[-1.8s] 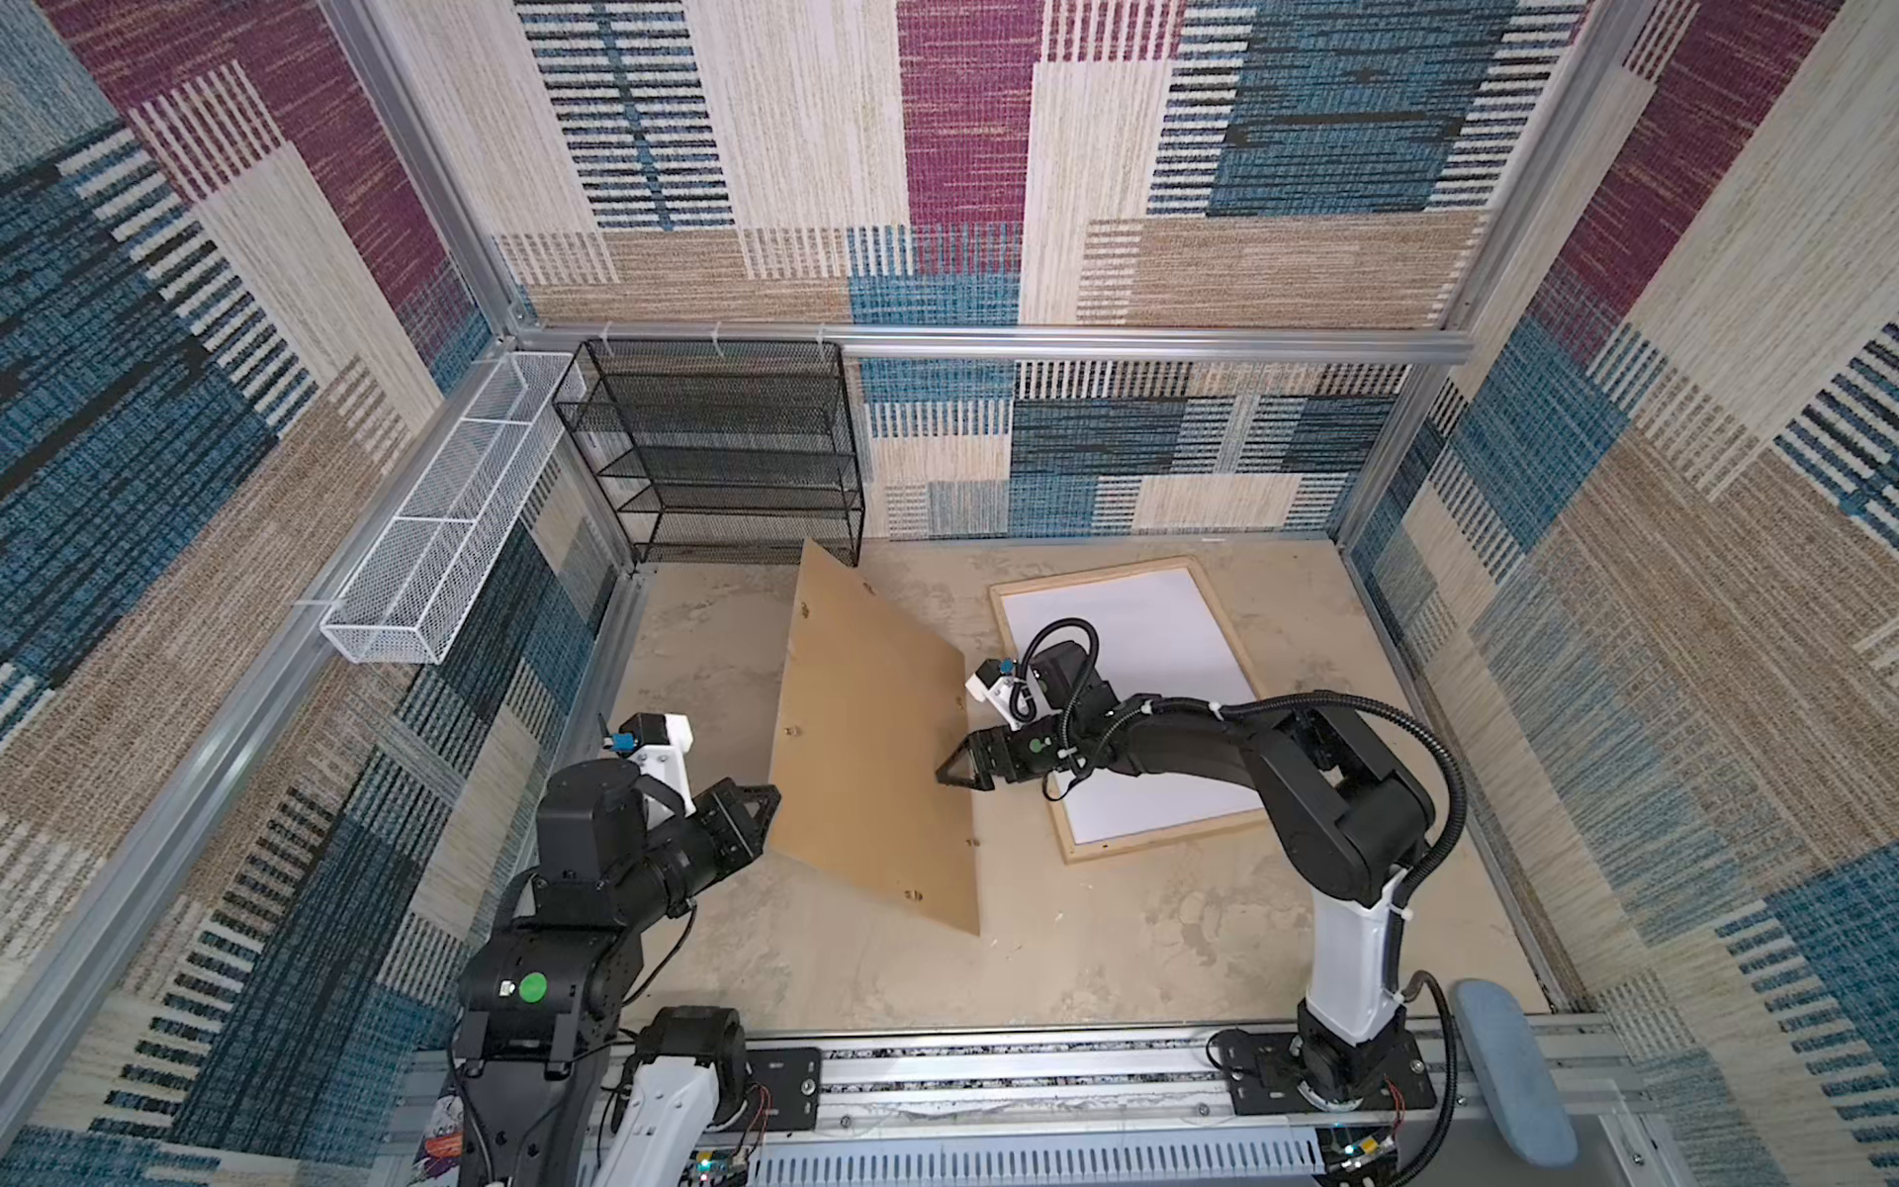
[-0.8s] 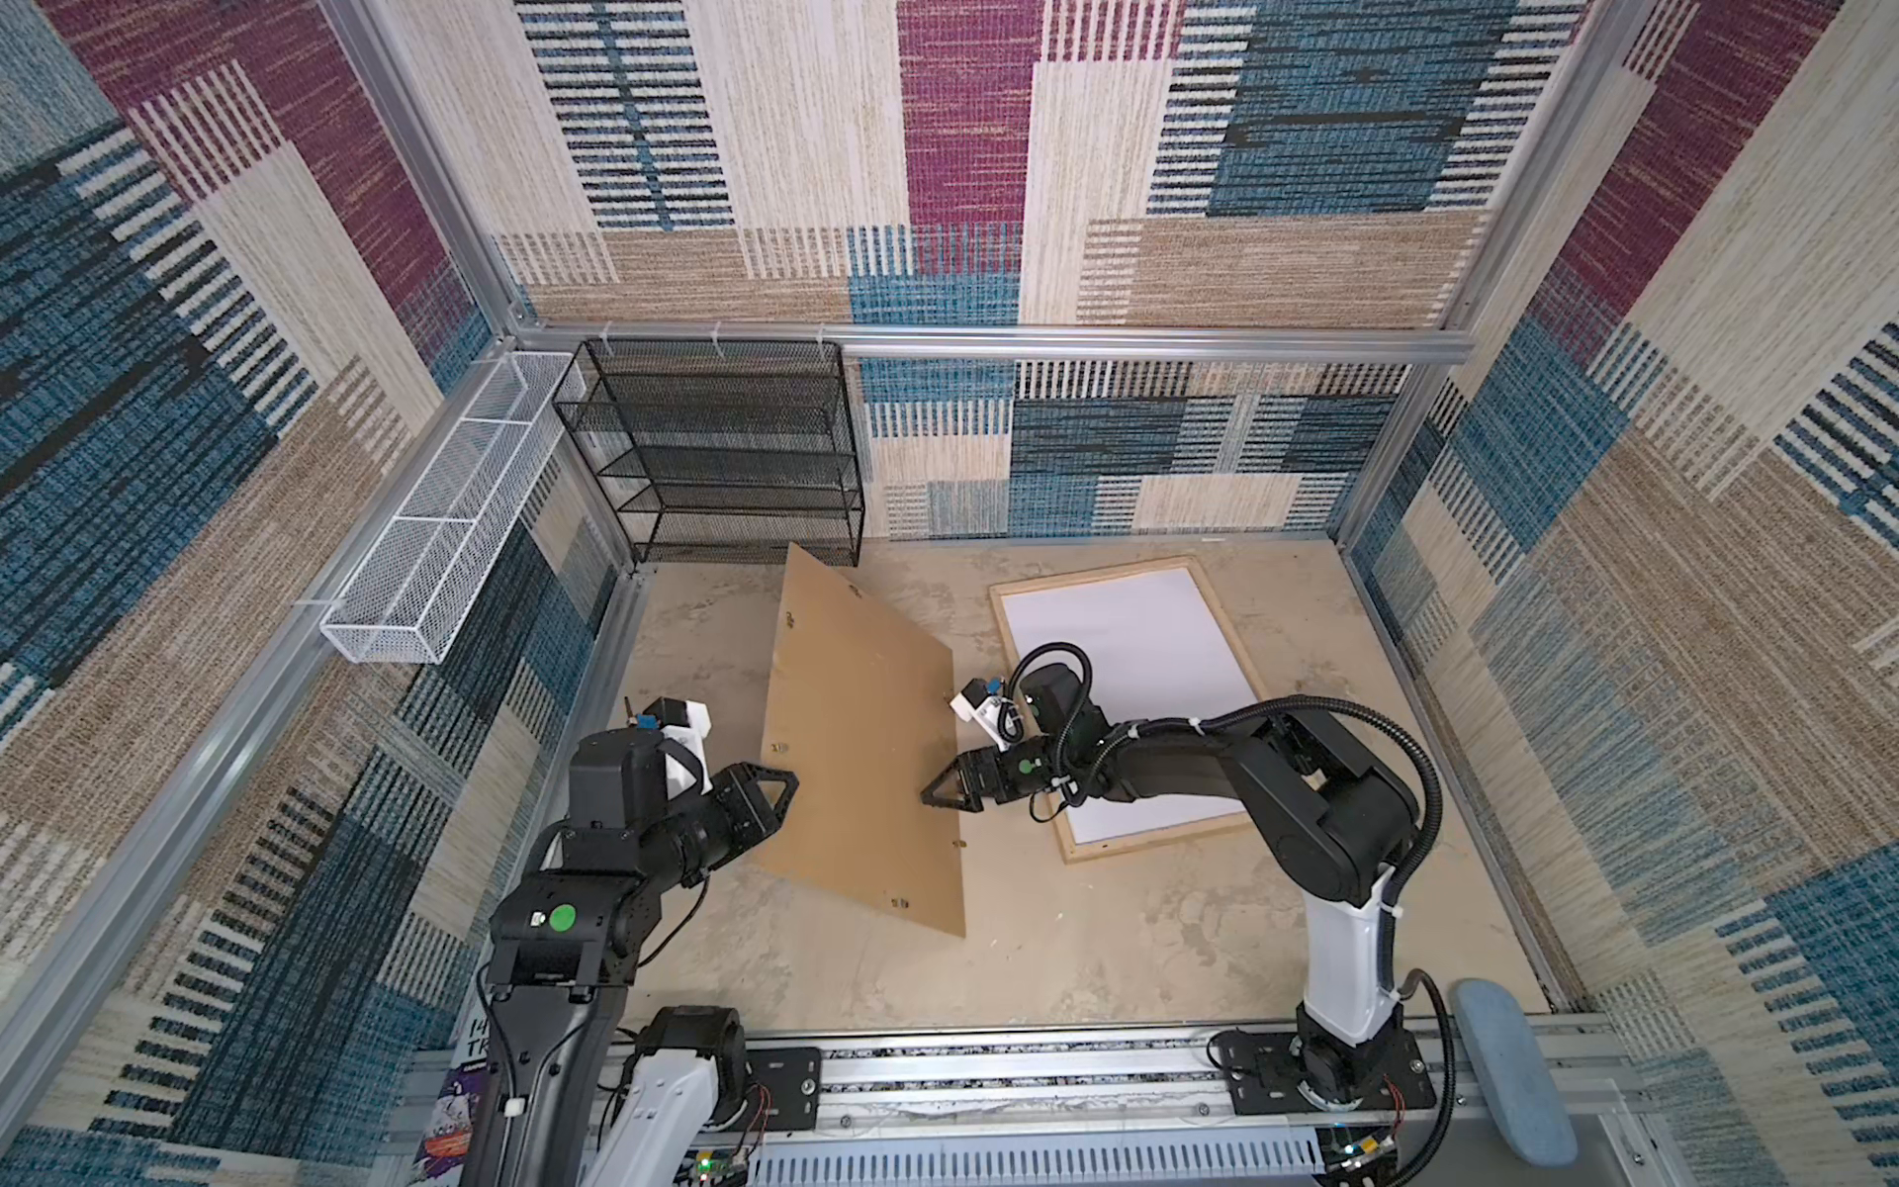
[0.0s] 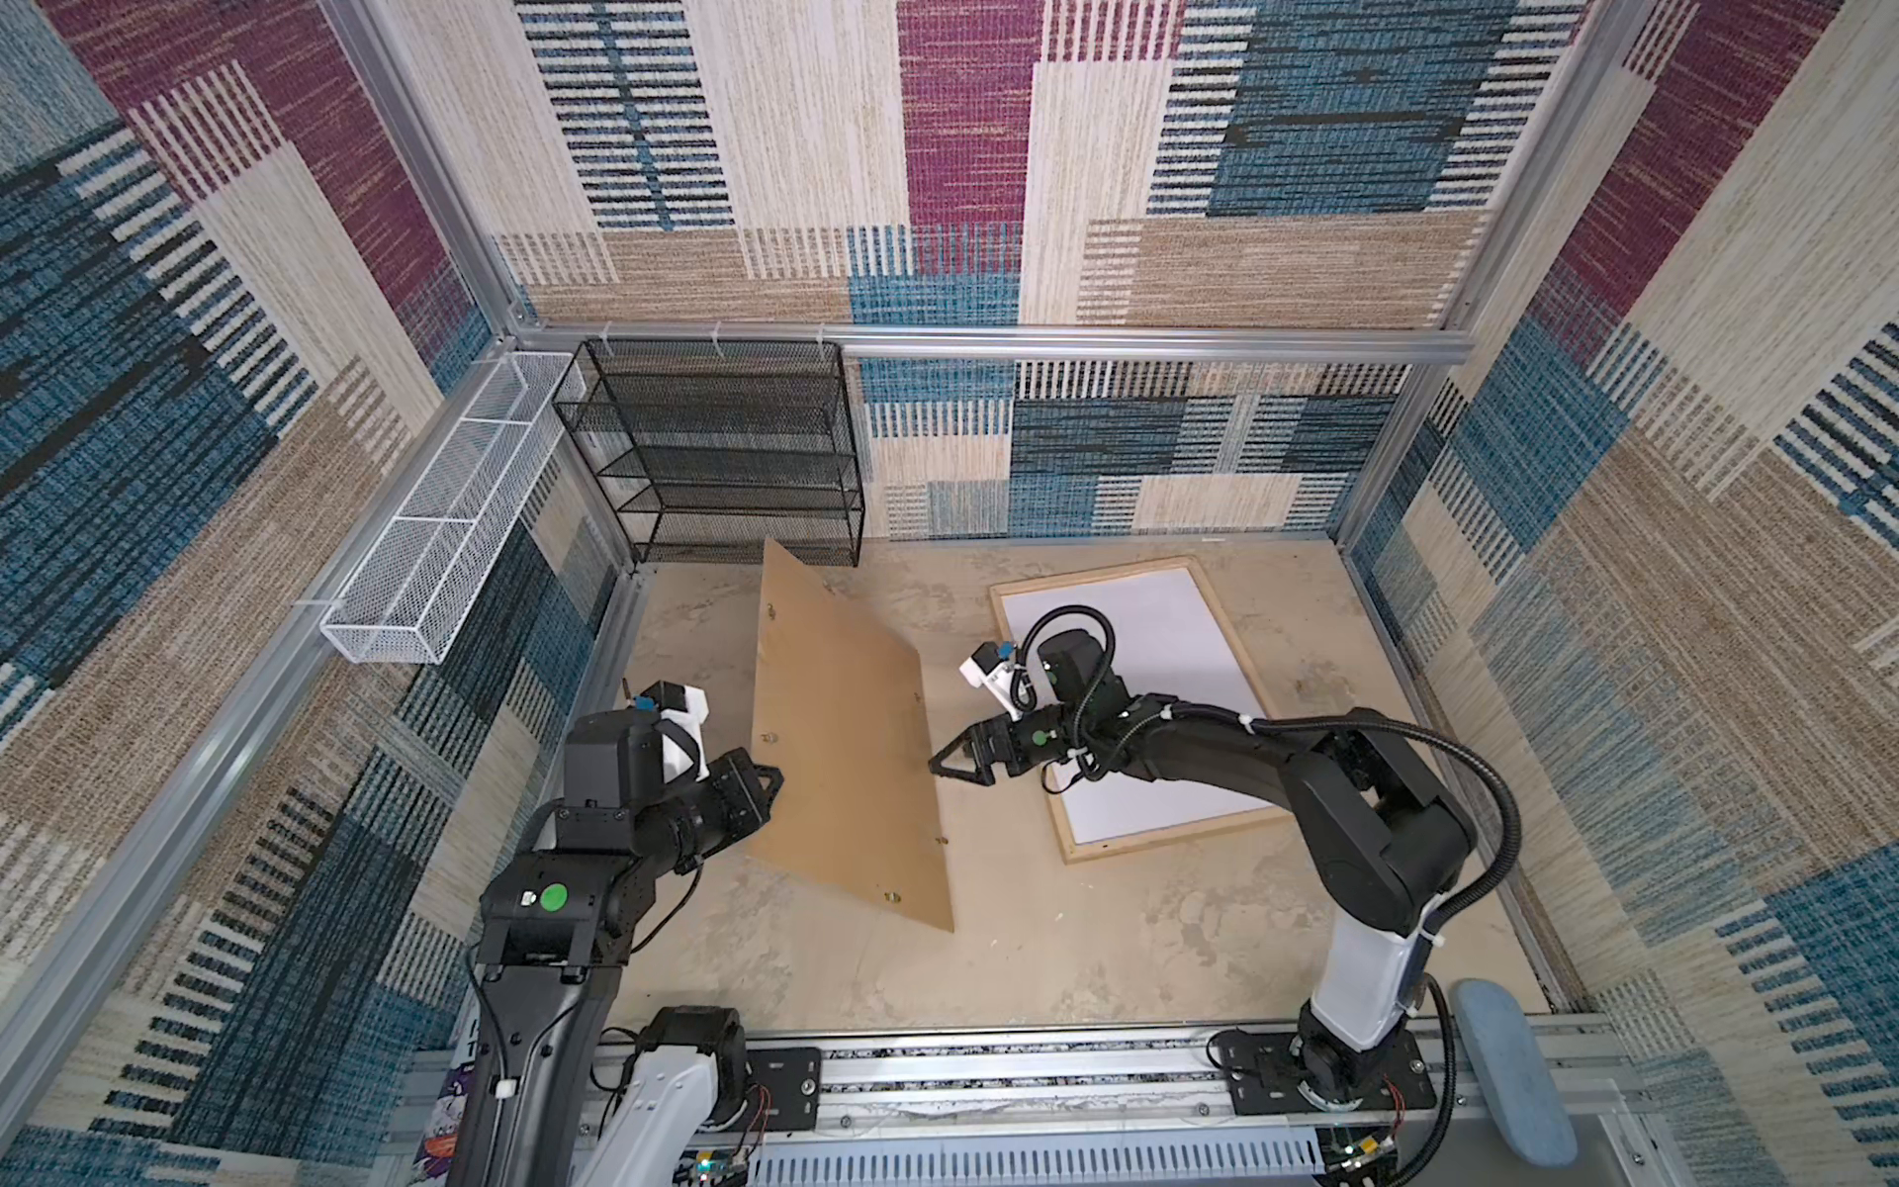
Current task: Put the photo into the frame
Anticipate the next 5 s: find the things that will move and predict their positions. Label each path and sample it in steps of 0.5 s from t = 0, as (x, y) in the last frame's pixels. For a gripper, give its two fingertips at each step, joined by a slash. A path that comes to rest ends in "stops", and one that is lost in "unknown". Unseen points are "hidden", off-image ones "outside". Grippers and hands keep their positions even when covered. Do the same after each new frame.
brown backing board: (846, 742) (884, 668) (954, 633) (1021, 659) (1045, 656) (1042, 645) (1047, 656) (1070, 671) (1088, 684) stops
wooden picture frame with white sheet: (1151, 700) (1151, 700) (1151, 700) (1151, 700) (1139, 702) (1111, 708) (1092, 712) stops
robot's left gripper: (776, 776)/(778, 774) (793, 743)/(794, 741) (839, 697)/(840, 695) (938, 718)/(939, 717) (960, 708)/(962, 707) (948, 688)/(950, 686) (964, 700)/(965, 698) (984, 709)/(985, 708) (1003, 733)/(1004, 731) stops
robot's right gripper: (933, 764)/(964, 750) (1051, 659)/(1092, 654) (1151, 626)/(1199, 636) (1221, 648)/(1274, 674) (1227, 686)/(1278, 715) (1189, 720)/(1231, 748) (1186, 702)/(1228, 728) stops

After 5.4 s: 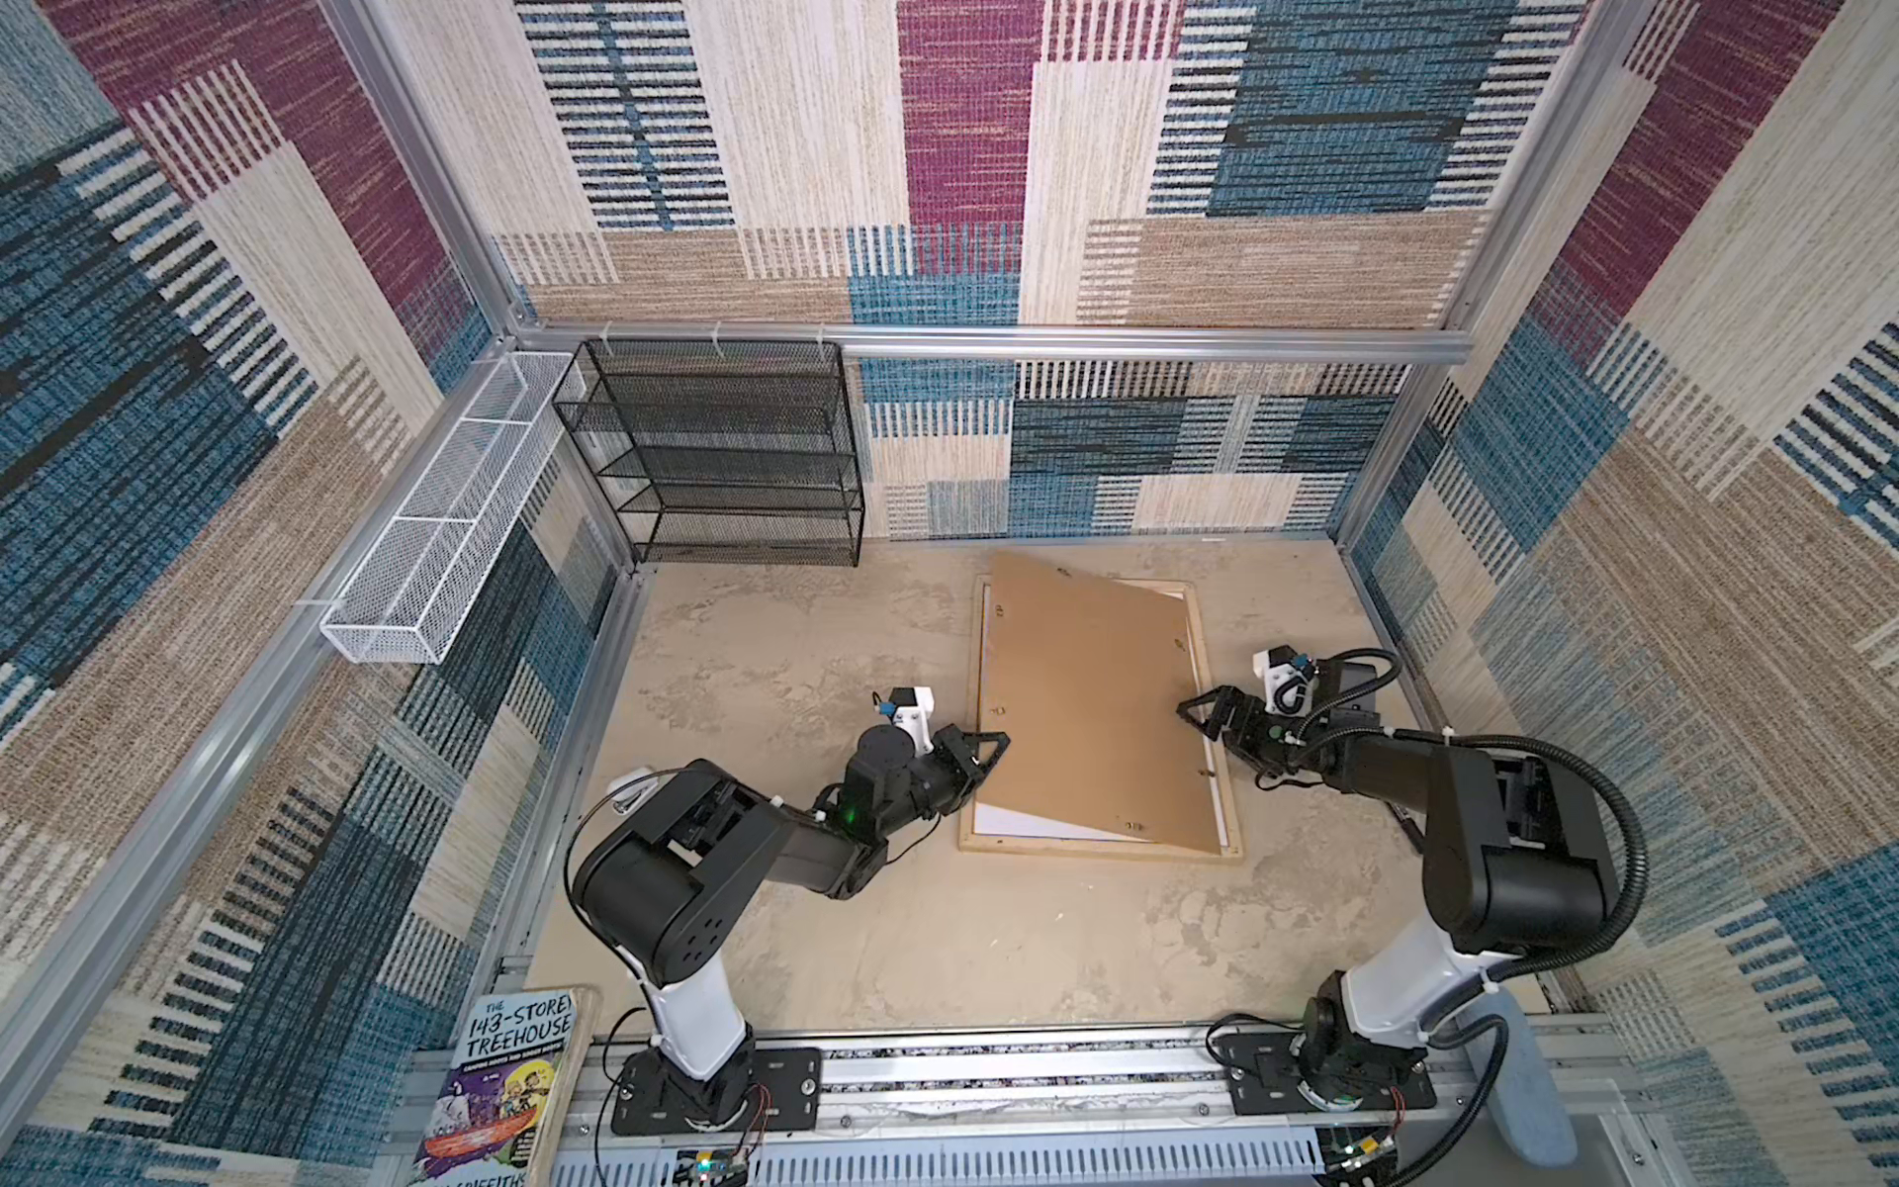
robot's left gripper: (1005, 739)/(1006, 738) (1005, 740)/(1006, 739) (1016, 733)/(1017, 732) (1015, 736)/(1022, 724) (1013, 734)/(1022, 721) (1010, 730)/(1024, 718) (993, 728)/(1014, 718) (986, 729)/(1008, 720) (973, 722)/(997, 714) (957, 750)/(978, 745) (959, 760)/(975, 756)

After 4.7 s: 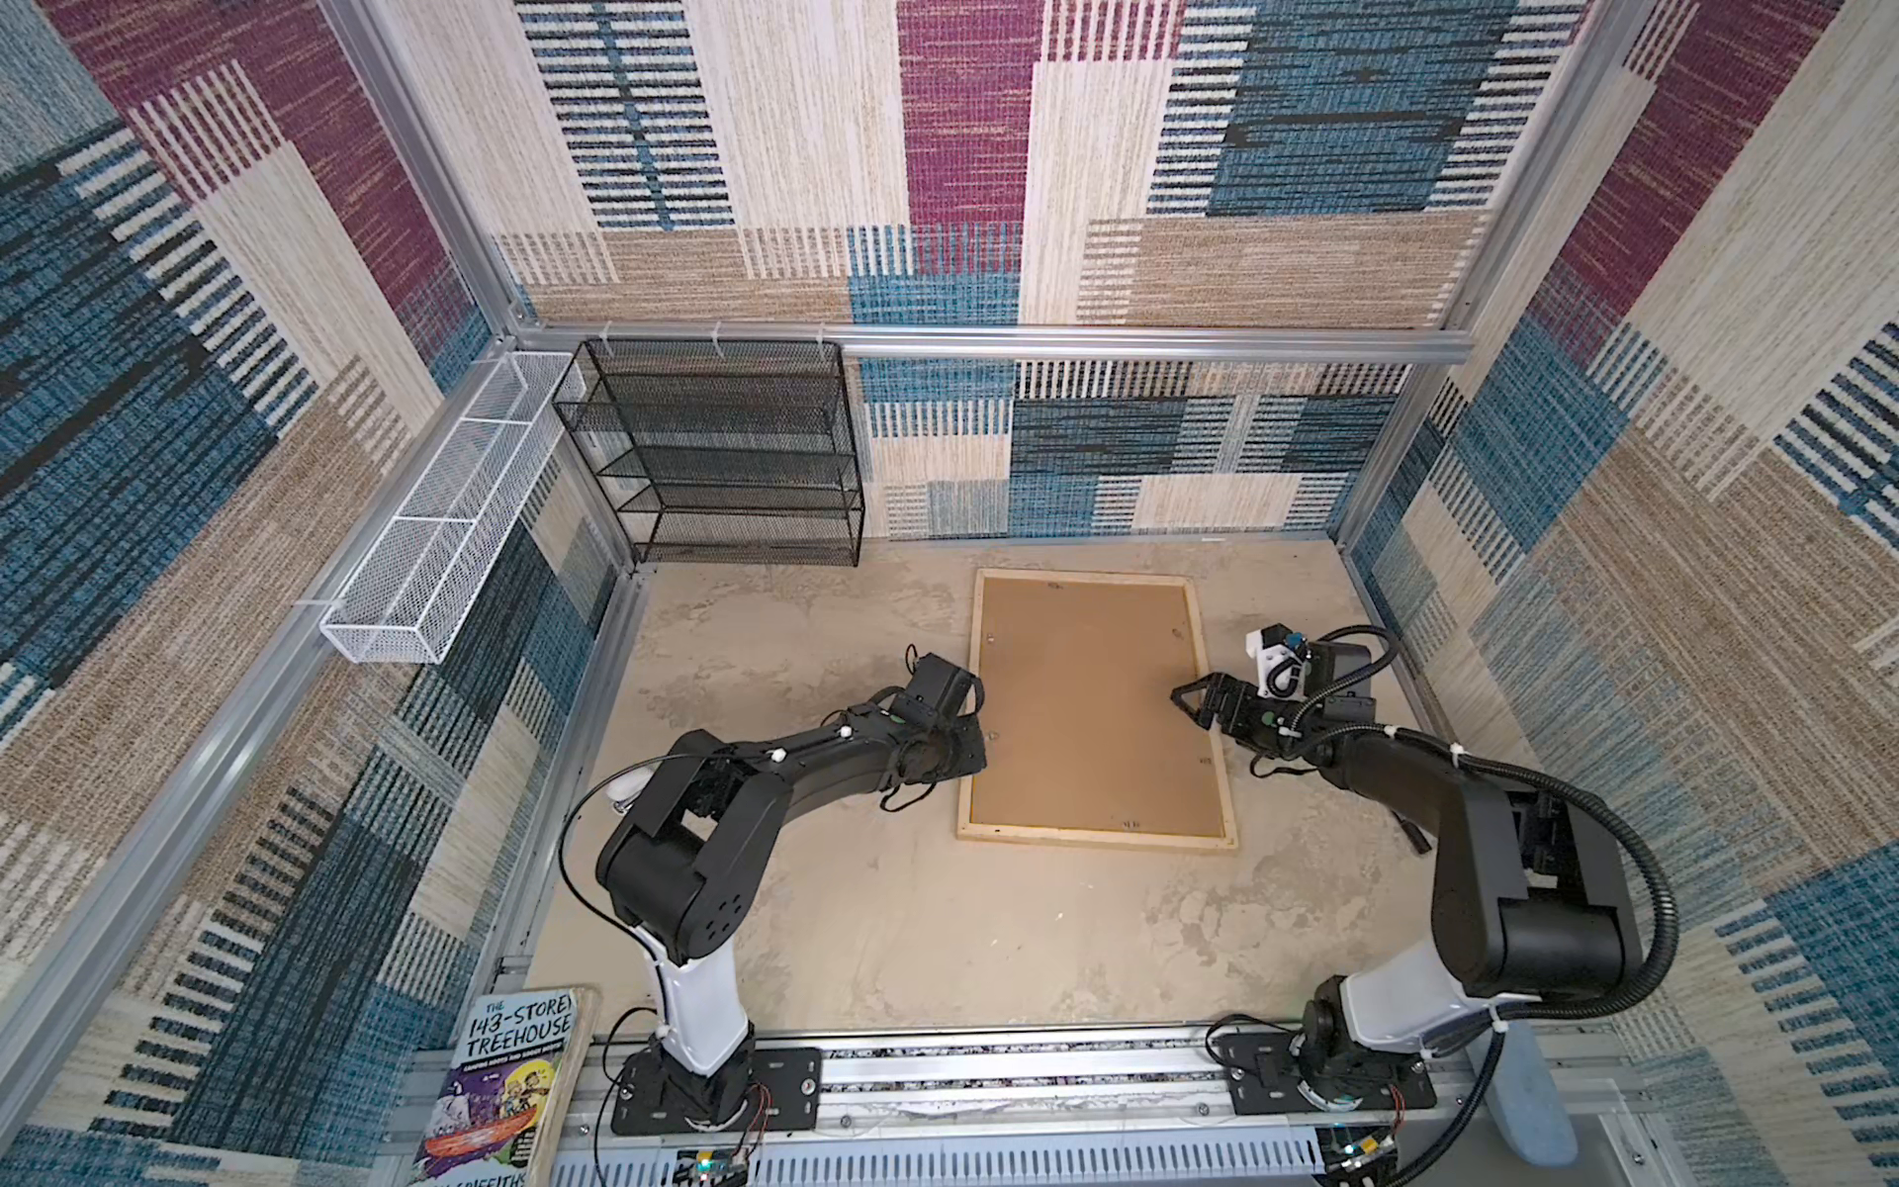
brown backing board: (1092, 703) (1092, 703) (1089, 706) (1081, 726) (1080, 762) (1080, 777) stops
wooden picture frame with white sheet: (1089, 706) (1089, 706) (1089, 706) (1081, 726) (1080, 762) (1080, 777) stops
robot's left gripper: (958, 756)/(977, 751) (964, 760)/(973, 758) (960, 764)/(970, 762) (950, 787)/(960, 786) (936, 837)/(956, 833) (927, 756)/(947, 751) (943, 752)/(958, 748) stops
robot's right gripper: (1173, 694)/(1215, 715) (1149, 703)/(1193, 719) (1151, 703)/(1192, 719) (1131, 707)/(1169, 719) (1057, 709)/(1091, 716) (1019, 712)/(1033, 714) (999, 708)/(1002, 708) (984, 705)/(986, 706) (975, 698)/(977, 699) (971, 694)/(972, 695) (978, 713)/(979, 714)

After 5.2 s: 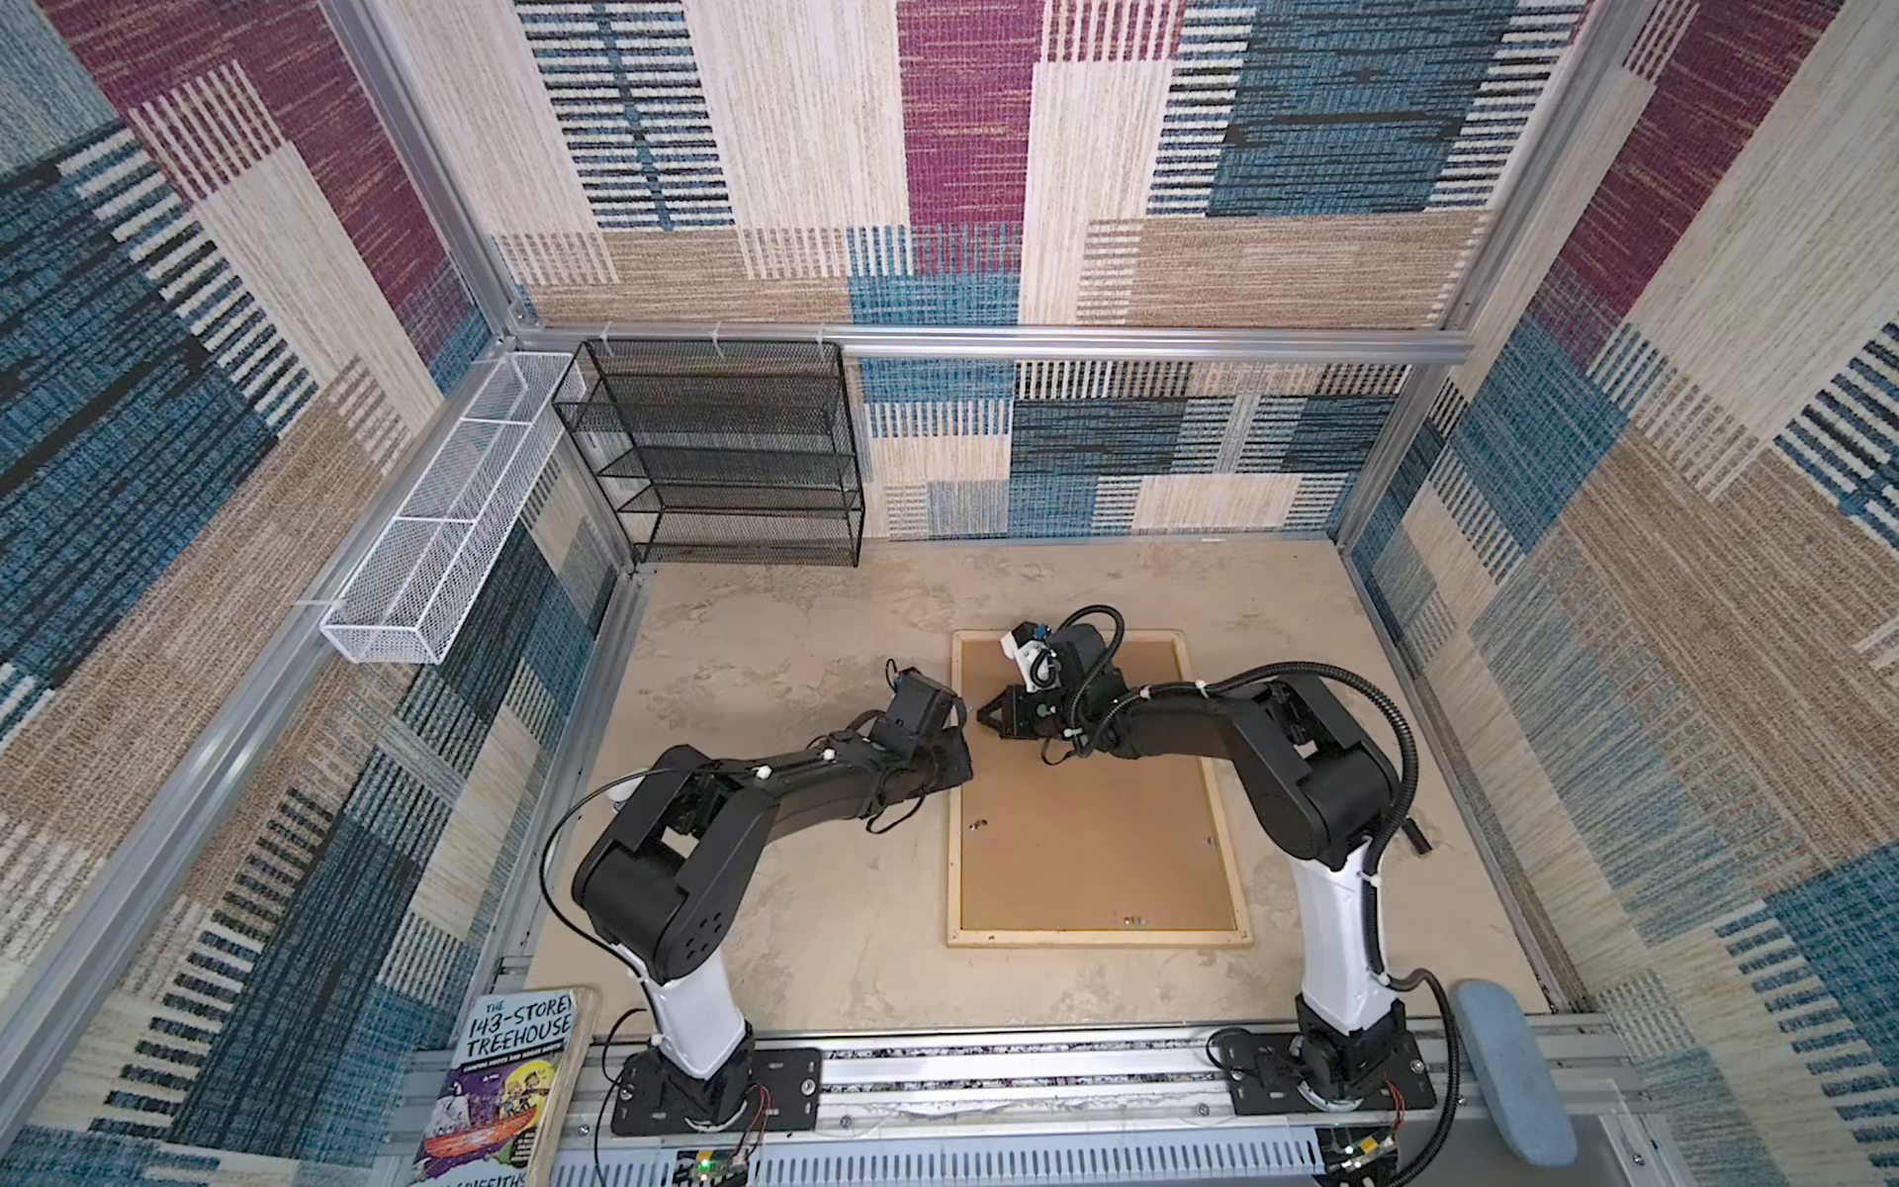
robot's left gripper: (949, 763)/(959, 760) (951, 763)/(960, 760) (951, 760)/(960, 757) (951, 760)/(961, 757) (952, 757)/(961, 753) (955, 751)/(964, 748) (946, 748)/(955, 745) (936, 739)/(953, 735) (922, 817)/(940, 812) (937, 833)/(954, 829) (944, 834)/(956, 831)
robot's right gripper: (979, 715)/(980, 715) (967, 707)/(968, 707) (968, 704)/(969, 704) (964, 704)/(965, 704) (960, 699)/(961, 700) (958, 695)/(959, 695) (963, 701)/(979, 703) (999, 751)/(1015, 752) (994, 804)/(1000, 803) (976, 820)/(979, 819) (975, 810)/(977, 809)

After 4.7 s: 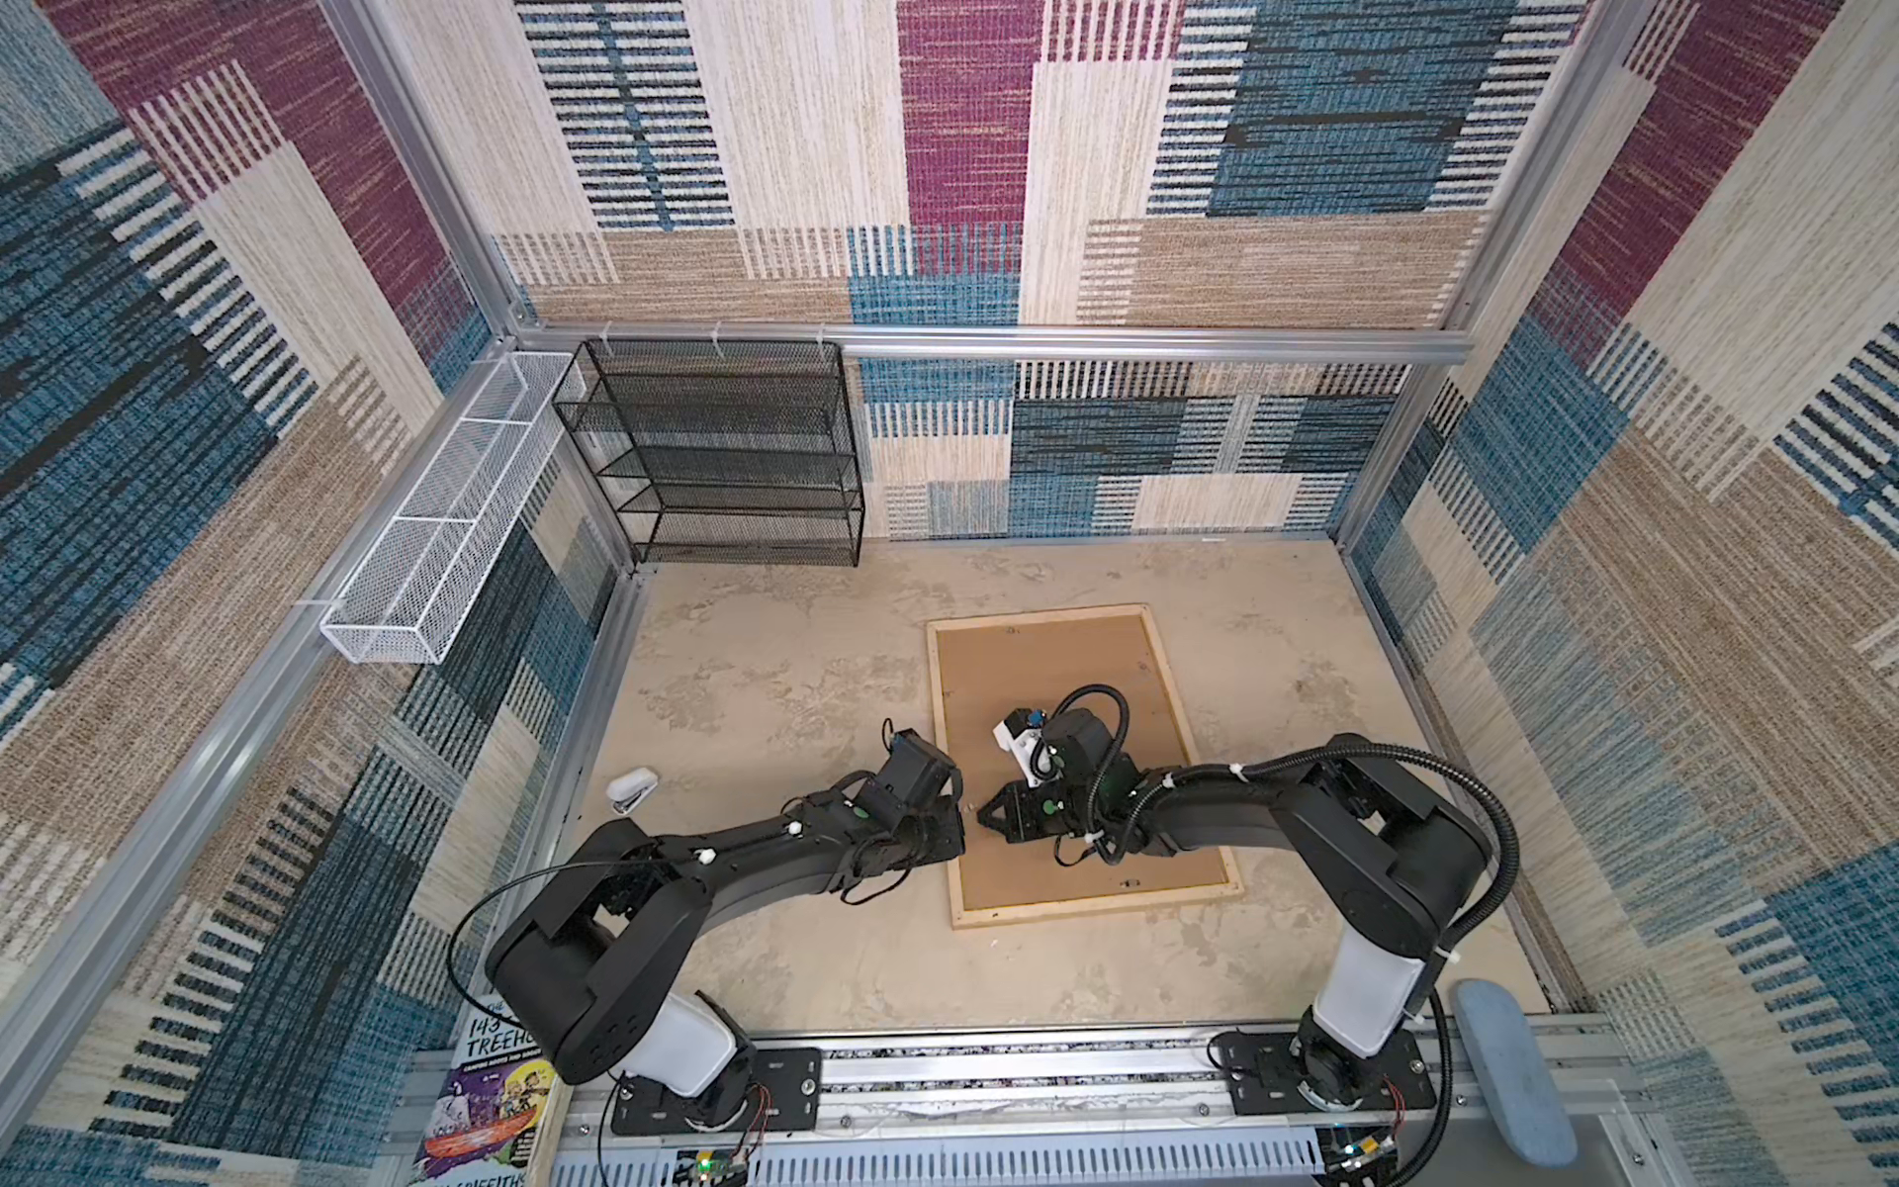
robot's right gripper: (979, 817)/(981, 816) (966, 803)/(968, 803) (957, 796)/(959, 796) (957, 780)/(958, 779) (954, 781)/(955, 781) (952, 792)/(953, 792) (972, 790)/(975, 789) (965, 800)/(966, 800) stops

